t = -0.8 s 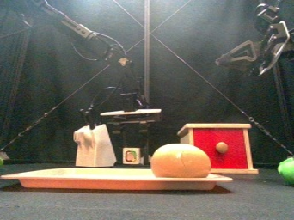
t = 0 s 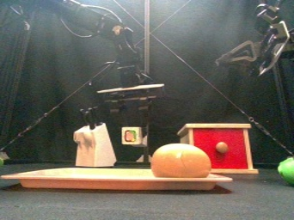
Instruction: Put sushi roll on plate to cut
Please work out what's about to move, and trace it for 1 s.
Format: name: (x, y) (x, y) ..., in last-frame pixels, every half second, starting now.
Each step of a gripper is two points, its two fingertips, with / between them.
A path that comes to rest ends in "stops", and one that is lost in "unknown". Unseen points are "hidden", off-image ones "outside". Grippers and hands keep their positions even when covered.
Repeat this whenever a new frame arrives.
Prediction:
toy sushi roll: (132, 136) (129, 129) (124, 132)
left gripper: (120, 140)/(143, 139) (116, 133)/(143, 131) (108, 136)/(141, 133)

